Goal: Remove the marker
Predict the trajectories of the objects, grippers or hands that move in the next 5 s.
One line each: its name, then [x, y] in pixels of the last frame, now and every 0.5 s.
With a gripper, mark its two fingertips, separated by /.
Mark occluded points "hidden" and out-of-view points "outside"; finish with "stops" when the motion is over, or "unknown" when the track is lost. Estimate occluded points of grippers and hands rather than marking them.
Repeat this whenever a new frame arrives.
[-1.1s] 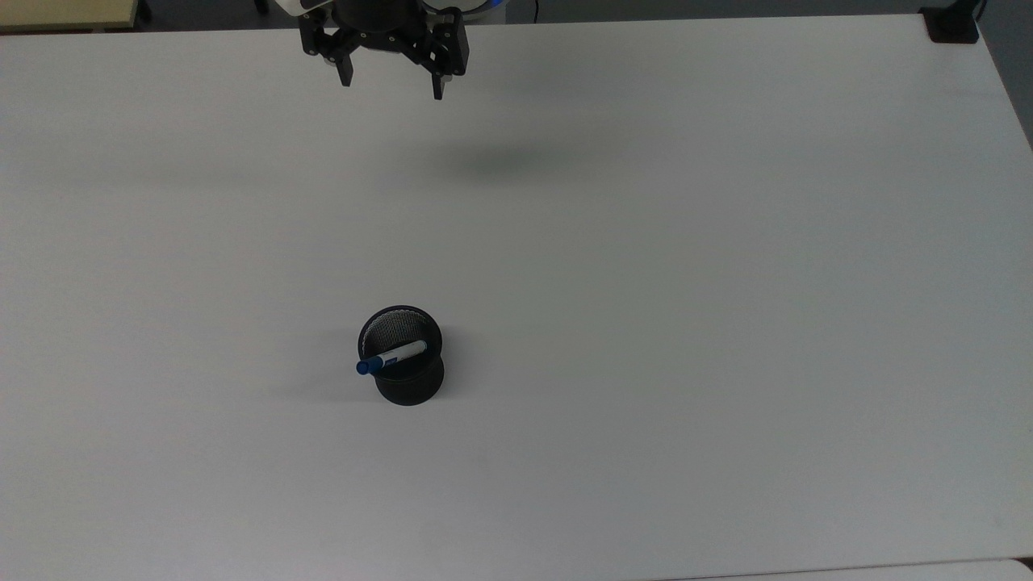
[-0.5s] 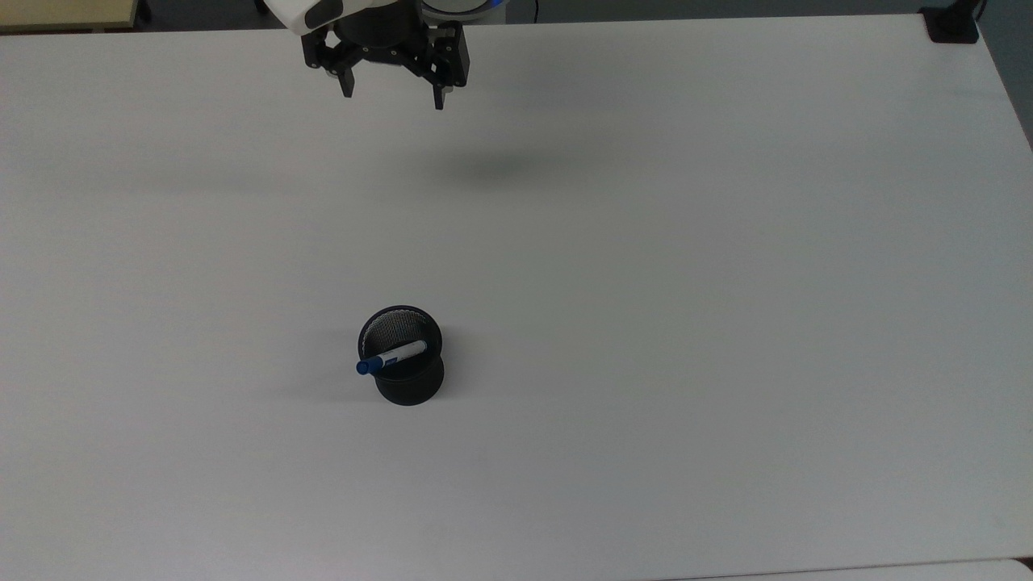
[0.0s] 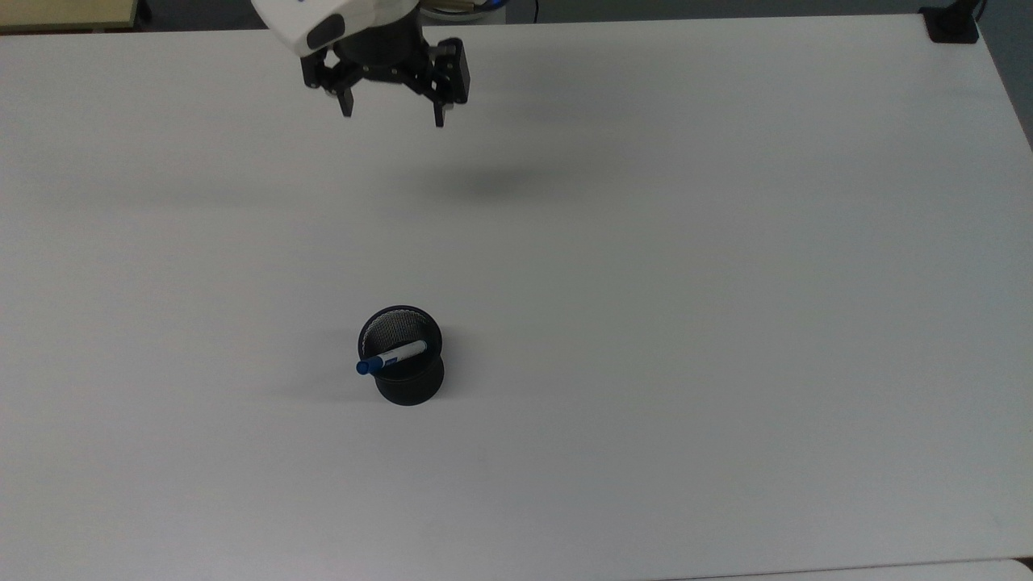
blue and white marker: [392, 357] [392, 357] [392, 357] [392, 357] [392, 357] [392, 357] [384, 357] [375, 337] [396, 280] [431, 228] hidden
gripper: [353, 114]/[436, 123] [355, 215]/[439, 226] [352, 290]/[431, 310] [339, 330]/[407, 352] [338, 361]/[391, 379] [354, 374]/[385, 384] [356, 380]/[369, 384] [348, 372]/[364, 377] [339, 295]/[355, 299] [476, 215]/[490, 214] [514, 217]/[527, 216]

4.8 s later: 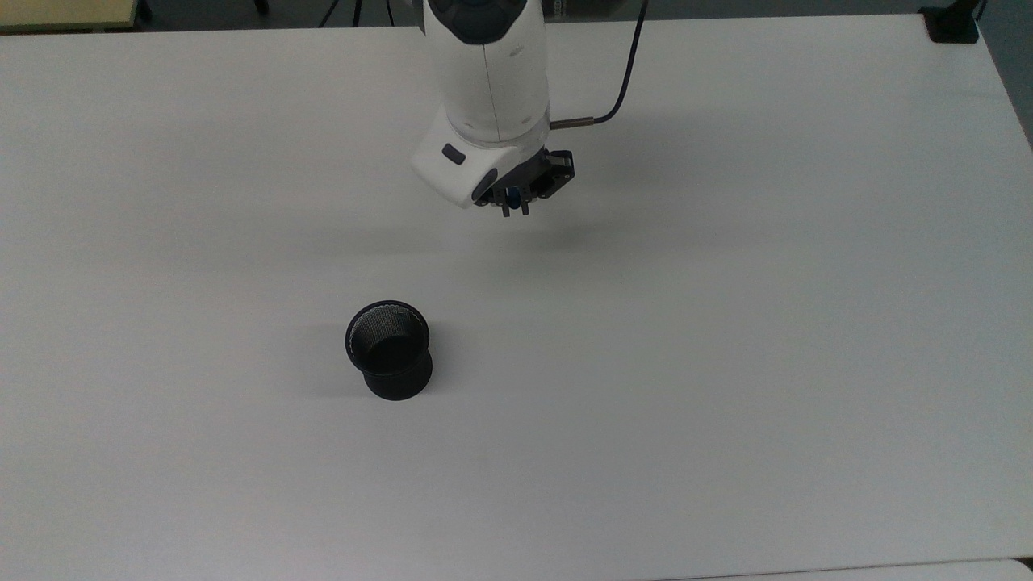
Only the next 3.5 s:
gripper: [510, 209]/[523, 208] [526, 221]/[539, 220] [565, 251]/[581, 249] [554, 254]/[599, 250] [439, 187]/[520, 187] [309, 86]/[397, 93] [296, 79]/[384, 88] unknown

